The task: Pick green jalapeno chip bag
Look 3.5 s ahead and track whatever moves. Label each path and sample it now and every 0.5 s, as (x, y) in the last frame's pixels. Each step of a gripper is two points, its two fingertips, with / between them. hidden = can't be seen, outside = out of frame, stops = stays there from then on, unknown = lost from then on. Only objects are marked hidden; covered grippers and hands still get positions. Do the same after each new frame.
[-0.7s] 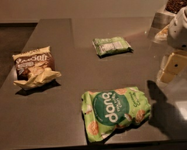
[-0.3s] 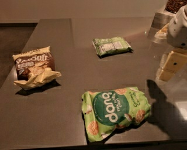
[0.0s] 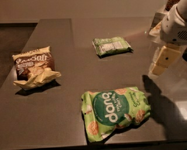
robot gripper: (152, 77)/(150, 33) (139, 68)/(142, 32) (129, 61)/(137, 31) (121, 56)/(133, 31) (117, 54)/(129, 33) (115, 52)/(126, 35) (116, 50)/(121, 40) (116, 49)/(118, 43)

